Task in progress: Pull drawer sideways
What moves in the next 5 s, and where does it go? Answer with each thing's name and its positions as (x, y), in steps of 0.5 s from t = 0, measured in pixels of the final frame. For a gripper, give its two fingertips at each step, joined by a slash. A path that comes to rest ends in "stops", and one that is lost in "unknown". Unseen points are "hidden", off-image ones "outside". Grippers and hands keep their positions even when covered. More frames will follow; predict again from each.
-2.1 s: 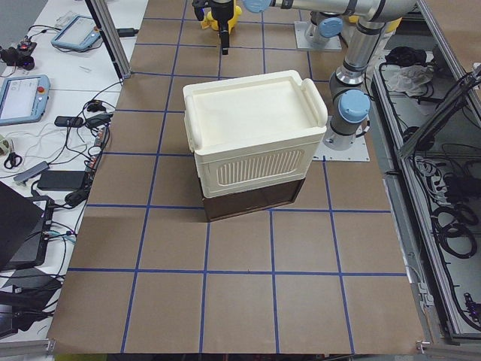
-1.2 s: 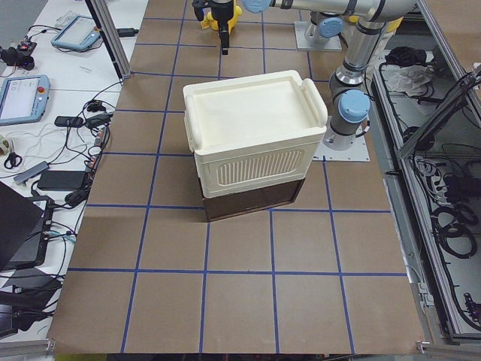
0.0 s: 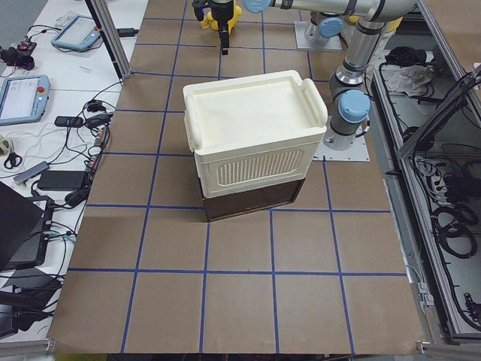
robot's left gripper: (225, 55)/(223, 40) (225, 55)/(223, 40) (225, 55)/(223, 40) (225, 55)/(223, 40) (225, 55)/(223, 40) (225, 55)/(223, 40) (225, 55)/(223, 40) (225, 55)/(223, 40) (224, 60)/(221, 46) (223, 69)/(223, 63) (224, 85)/(227, 86)

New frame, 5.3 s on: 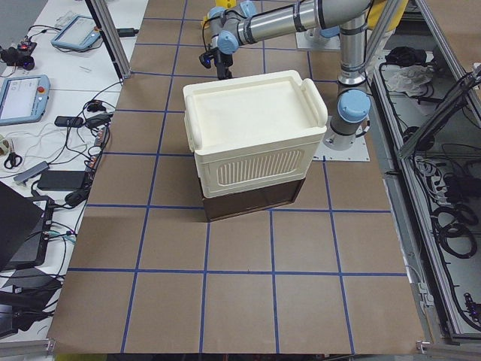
robot's left gripper: (225, 94)/(231, 99) (227, 108)/(235, 114) (225, 116)/(232, 124) (226, 122)/(232, 131) (228, 126)/(234, 134) (230, 130)/(234, 135) (231, 132)/(234, 136) (232, 133)/(233, 135) (232, 132)/(233, 134) (231, 130)/(232, 132) (230, 127)/(232, 130)

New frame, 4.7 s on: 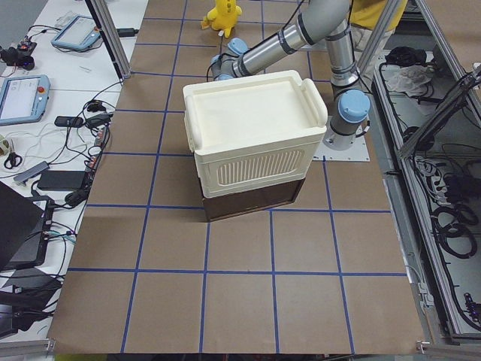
robot's left gripper: (230, 128)/(232, 131) (230, 126)/(231, 128) (229, 123)/(230, 125) (228, 119)/(229, 121) (228, 116)/(229, 119) (227, 113)/(229, 116) (227, 110)/(230, 115) (225, 98)/(231, 108) (229, 80)/(233, 82) (236, 59)/(235, 51) (232, 54)/(233, 40)

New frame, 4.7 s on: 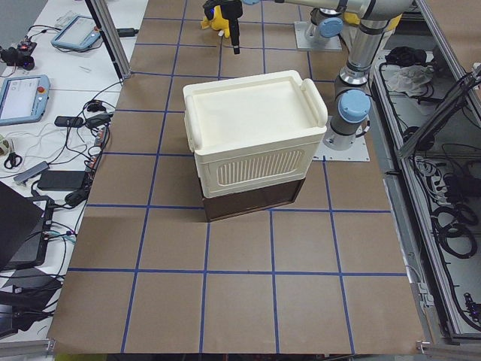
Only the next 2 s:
robot's left gripper: (237, 55)/(237, 44) (226, 54)/(227, 40) (220, 56)/(221, 41) stops

